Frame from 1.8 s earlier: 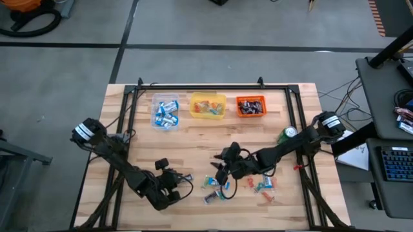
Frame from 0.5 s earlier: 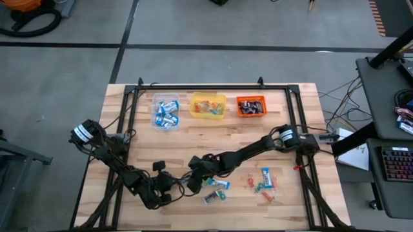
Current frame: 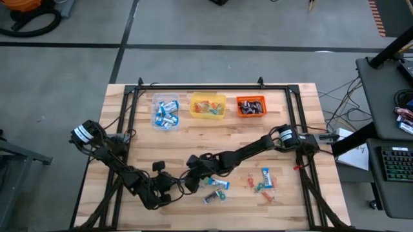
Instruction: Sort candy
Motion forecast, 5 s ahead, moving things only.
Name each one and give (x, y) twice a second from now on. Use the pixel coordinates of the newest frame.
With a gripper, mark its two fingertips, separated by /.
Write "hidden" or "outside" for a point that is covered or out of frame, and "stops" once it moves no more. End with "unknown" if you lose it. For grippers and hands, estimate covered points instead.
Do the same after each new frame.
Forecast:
dark brown wrapped chocolate: (183, 180) (183, 180) hidden hidden hidden (252, 105) hidden hidden (251, 106) stops
robot's left gripper: (177, 179)/(177, 181) (177, 180)/(178, 181) (178, 182)/(178, 184) (177, 178)/(178, 180) (178, 174)/(178, 176) (178, 174)/(178, 176) (180, 174)/(180, 177) (191, 177)/(193, 184) (202, 177)/(205, 185) (203, 178)/(206, 185) (204, 181)/(204, 182)
robot's right gripper: (186, 178)/(188, 174) (186, 176)/(186, 176) (188, 172)/(188, 172) (215, 134)/(215, 134) (246, 100)/(246, 100) (249, 98)/(252, 97) (243, 103)/(248, 99) (231, 139)/(235, 133) (226, 157)/(229, 150) (225, 158)/(228, 151) (218, 165)/(221, 158)

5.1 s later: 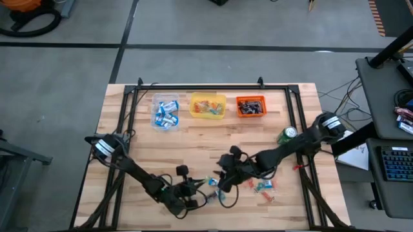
yellow-green candy in clear wrapper: (205, 180) (206, 179) (208, 178) (210, 177) (209, 149) hidden hidden (212, 107) stops
robot's left gripper: (204, 181)/(204, 181) (205, 180)/(205, 180) (206, 179)/(207, 180) (207, 178)/(207, 179) (202, 172)/(204, 180) (188, 159)/(191, 166) (177, 153)/(181, 159) (177, 167)/(178, 174) (182, 177)/(181, 184) (186, 179)/(185, 187) (188, 179)/(188, 187)
robot's right gripper: (215, 170)/(218, 163) (210, 178)/(212, 171) (207, 181)/(208, 173) (207, 179)/(207, 178) (206, 157)/(206, 157) (212, 105)/(213, 105) (215, 98)/(218, 97) (209, 91)/(214, 88) (214, 125)/(217, 120) (230, 168)/(232, 162) (231, 185)/(232, 178)

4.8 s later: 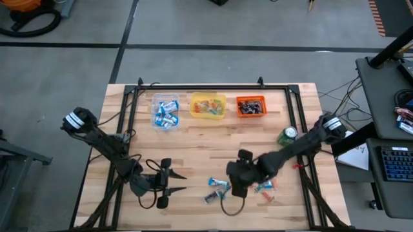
blue and white candy bar: (219, 183) (219, 183) (219, 183) (219, 183) (219, 184) (214, 178) (173, 115) (169, 118) (165, 122) stops
robot's left gripper: (187, 180)/(186, 188) (198, 180)/(198, 188) (212, 179)/(211, 186) (218, 179)/(216, 186) (217, 181)/(216, 184) (213, 177)/(212, 179) (176, 123)/(177, 125) (161, 115)/(163, 117) (161, 117)/(167, 121) (170, 132)/(175, 139) (173, 155)/(176, 164)
robot's right gripper: (232, 177)/(233, 170) (232, 190)/(232, 183) (230, 191)/(231, 184) (230, 191)/(231, 185) (229, 191)/(230, 185) (226, 189)/(227, 183) (216, 176)/(218, 169) (214, 173)/(216, 166) (213, 173)/(215, 167) (201, 159)/(203, 153) (235, 183)/(239, 178)

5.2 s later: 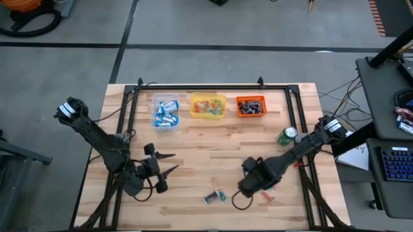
robot's left gripper: (176, 156)/(179, 165) (185, 153)/(186, 162) (180, 145)/(180, 153) (177, 144)/(178, 151) (178, 143)/(179, 150) (179, 142)/(179, 149) (179, 141)/(180, 147) (180, 142)/(181, 149) (185, 152)/(186, 159) (194, 164)/(195, 171) (195, 160)/(196, 167)
robot's right gripper: (253, 181)/(257, 177) (254, 183)/(260, 178) (250, 182)/(256, 177) (244, 179)/(249, 176) (237, 174)/(237, 174) (207, 133)/(207, 133) (206, 101)/(207, 100) (205, 103)/(207, 101) (206, 142)/(207, 140) (216, 184)/(215, 178) (214, 197)/(212, 186)

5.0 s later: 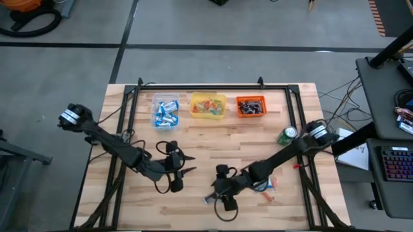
dark brown wrapped chocolate: (211, 197) (209, 198) (205, 191) (206, 175) (214, 144) (232, 109) hidden hidden (249, 106) stops
robot's left gripper: (195, 160)/(196, 167) (195, 160)/(196, 167) (195, 160)/(196, 167) (194, 163)/(194, 171) (191, 169)/(191, 177) (181, 172)/(180, 180) (174, 157)/(174, 165) stops
robot's right gripper: (214, 197)/(212, 186) (211, 200)/(209, 191) (207, 194)/(207, 192) (204, 182)/(204, 180) (213, 149)/(213, 148) (226, 115)/(227, 114) (250, 101)/(252, 100) (246, 102)/(250, 100) (232, 131)/(235, 128) (226, 171)/(228, 167) (223, 192)/(225, 187)

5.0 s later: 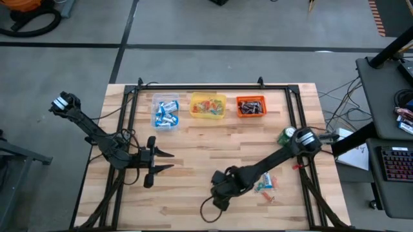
robot's right gripper: (223, 192)/(225, 187) (219, 196)/(221, 191) (218, 192)/(218, 192) (206, 158)/(206, 158) (187, 126)/(187, 126) (203, 97)/(203, 97) (207, 98)/(210, 96) (201, 126)/(204, 121) (242, 174)/(245, 169) (265, 176)/(270, 172) (264, 174)/(270, 170)

